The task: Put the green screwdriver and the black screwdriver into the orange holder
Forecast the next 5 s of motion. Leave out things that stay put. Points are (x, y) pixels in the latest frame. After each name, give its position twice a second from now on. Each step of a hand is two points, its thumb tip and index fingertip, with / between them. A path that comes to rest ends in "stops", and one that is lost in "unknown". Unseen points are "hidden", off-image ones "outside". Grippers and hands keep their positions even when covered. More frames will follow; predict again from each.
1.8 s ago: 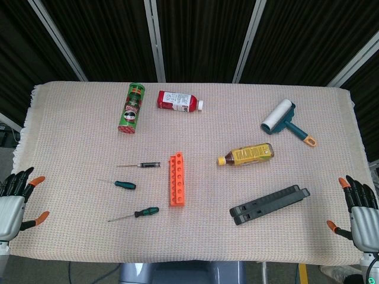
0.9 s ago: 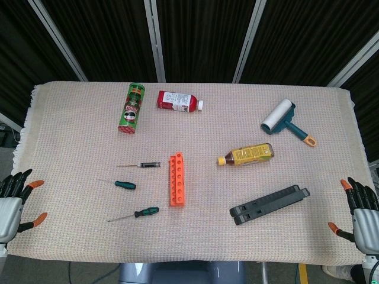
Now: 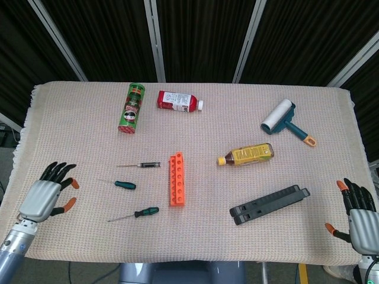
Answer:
dark green screwdriver: (121, 184) (121, 184) (121, 184) (121, 184) (121, 184) (125, 184) (146, 178) (175, 179) (176, 177) (178, 179) (180, 180)
left robot hand: (75, 198)/(78, 188) (101, 194)/(106, 182) (123, 191)/(130, 178) (129, 191)/(134, 180) (130, 191)/(133, 182) (135, 188)/(136, 180) (150, 179)/(151, 170) (174, 178)/(176, 168) (176, 176)/(177, 167) (177, 177)/(178, 168) (180, 179)/(180, 169)
right robot hand: (326, 224)/(338, 181) (330, 226)/(343, 183) (334, 228)/(348, 185) (336, 229)/(352, 186) (337, 229)/(353, 186) (337, 229)/(352, 186) (337, 230)/(354, 187) (340, 231)/(358, 189) stops

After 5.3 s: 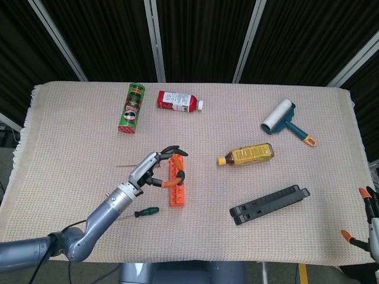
dark green screwdriver: (180, 180) (180, 183) (179, 188) (179, 190) (178, 191) (179, 189) stops
left robot hand: (180, 179)/(181, 169) (180, 184)/(181, 174) (179, 189)/(180, 180) (178, 192)/(179, 182) (178, 192)/(180, 183) (178, 191)/(181, 179) (173, 186)/(181, 167) (150, 174)/(156, 158) (119, 164)/(123, 158) (124, 167)/(126, 159) (143, 166)/(145, 158)

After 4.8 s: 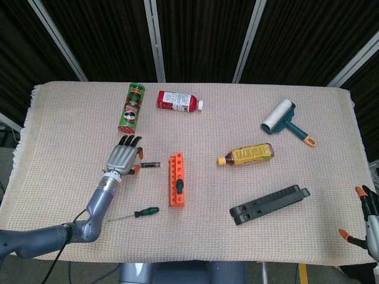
black screwdriver with silver cap: (144, 165) (144, 165) (144, 165) (144, 165) (146, 162) (150, 153) (158, 146) (176, 144) (180, 145) stops
left robot hand: (139, 166)/(142, 159) (149, 166)/(150, 158) (153, 167)/(153, 162) (154, 168)/(154, 162) (156, 164)/(156, 158) (158, 152)/(156, 146) (161, 143)/(159, 135) (179, 142)/(177, 133) (183, 143)/(180, 134) stops
right robot hand: (339, 230)/(356, 188) (341, 230)/(358, 188) (343, 231)/(361, 189) (344, 231)/(362, 189) (344, 231)/(361, 189) (343, 232)/(361, 190) (343, 232)/(361, 190) (344, 232)/(362, 190) (347, 234)/(366, 192) stops

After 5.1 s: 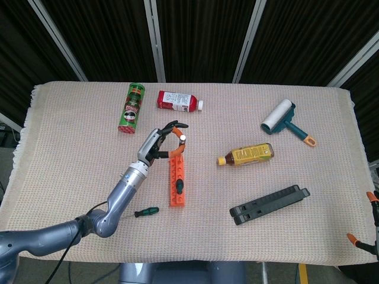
black screwdriver with silver cap: (181, 146) (182, 149) (182, 156) (181, 159) (179, 161) (179, 162) (179, 162) (180, 159) (180, 158) (180, 158) (180, 161)
left robot hand: (184, 145)/(181, 137) (185, 147)/(182, 139) (185, 156)/(184, 147) (184, 158)/(182, 150) (182, 160)/(181, 152) (182, 162)/(181, 154) (181, 162)/(180, 152) (179, 161)/(182, 141) (177, 161)/(182, 138) (181, 161)/(186, 150) (184, 160)/(187, 158)

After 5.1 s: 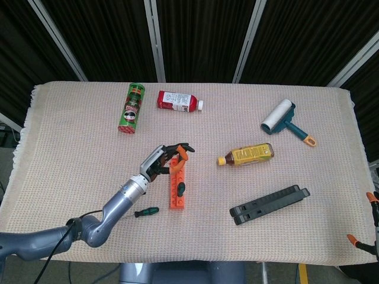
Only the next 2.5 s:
left robot hand: (184, 160)/(187, 159) (182, 162)/(184, 161) (181, 163)/(184, 160) (179, 162)/(185, 153) (155, 157)/(162, 143) (124, 153)/(130, 141)
right robot hand: (348, 235)/(367, 193) (348, 235)/(367, 193) (347, 234)/(367, 193) (347, 234)/(366, 192) (346, 232)/(364, 190) (345, 230)/(361, 186)

